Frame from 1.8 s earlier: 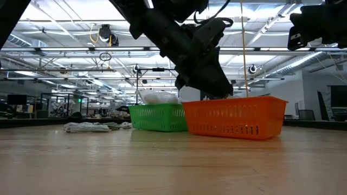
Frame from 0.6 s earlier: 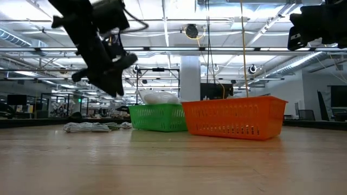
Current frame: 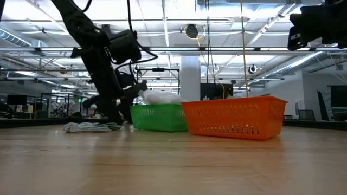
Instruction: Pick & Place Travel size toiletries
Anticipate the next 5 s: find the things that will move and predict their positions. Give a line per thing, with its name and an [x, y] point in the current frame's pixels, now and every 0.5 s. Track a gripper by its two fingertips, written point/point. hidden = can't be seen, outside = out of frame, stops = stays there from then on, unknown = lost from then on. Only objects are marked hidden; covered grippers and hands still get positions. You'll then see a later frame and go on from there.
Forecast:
white cable bundle: [125, 126] [123, 125] [120, 125] [115, 112] [157, 46] [201, 58] [220, 77] [220, 90] hidden hidden hidden
robot's left gripper: [121, 125]/[130, 124] [109, 128]/[120, 129] [112, 129]/[115, 129] [116, 109]/[118, 109] [157, 47]/[158, 46] [203, 41]/[204, 39] [216, 94]/[218, 92] [213, 93]/[220, 89] [200, 73]/[207, 67] [127, 64]/[134, 63] [91, 92]/[99, 94]

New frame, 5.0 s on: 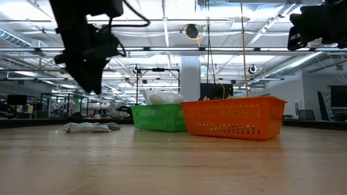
white cable bundle: [85, 126] [85, 126] [85, 126] [85, 126] [83, 125] [99, 102] [148, 51] [186, 37] [216, 64] hidden hidden
white cable bundle: [107, 126] [110, 126] [114, 126] [117, 126] stops
white cable bundle: [107, 127] [109, 127] [112, 128] stops
robot's left gripper: [91, 92]/[99, 94] [85, 116]/[95, 115] [87, 124]/[97, 124] [80, 130]/[90, 132] [82, 131]/[84, 131] [99, 109]/[100, 109] [156, 47]/[157, 46] [185, 34]/[186, 33] [220, 73]/[222, 70] [215, 81]/[222, 73] [160, 76]/[169, 69]

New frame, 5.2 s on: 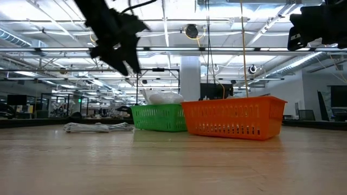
white cable bundle: [117, 126] [117, 126] [116, 126] [115, 127] [117, 116] [138, 65] [200, 46] [217, 79] hidden hidden hidden
robot's left gripper: [131, 75]/[141, 72] [113, 110]/[124, 107] [114, 115]/[125, 113] [112, 133]/[123, 134] [110, 133]/[111, 133] [150, 45]/[151, 43] [221, 47]/[222, 45] [228, 84]/[232, 81] [225, 85]/[229, 83] [148, 70]/[150, 69] [78, 113]/[83, 116]

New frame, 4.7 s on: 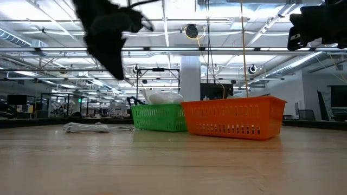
white cable bundle: [86, 128] [88, 128] [90, 129] [91, 129] [90, 129] [112, 94] [160, 53] [221, 62] [222, 88] hidden hidden
robot's left gripper: [122, 81]/[124, 80] [70, 126]/[75, 130] [72, 128]/[75, 129] [91, 115]/[99, 110] [83, 140]/[92, 141] [80, 136]/[81, 136] [165, 34]/[165, 32] [217, 79]/[219, 77] [221, 87]/[224, 85] [223, 86]/[227, 82] [169, 72]/[174, 65]

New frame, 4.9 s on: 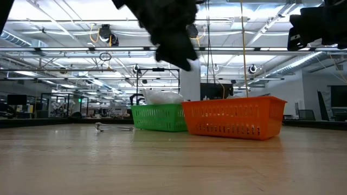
white cable bundle: [114, 128] [114, 128] [114, 128] [127, 101] [159, 36] hidden hidden hidden hidden hidden hidden
robot's left gripper: [193, 72]/[198, 63] [119, 102]/[121, 102] [106, 130]/[109, 132] [103, 132]/[104, 133] [135, 70]/[136, 69] [202, 42]/[203, 41] [211, 90]/[216, 87] [173, 21]/[170, 1] [102, 26]/[92, 4] [87, 43]/[67, 25] [83, 50]/[63, 34]

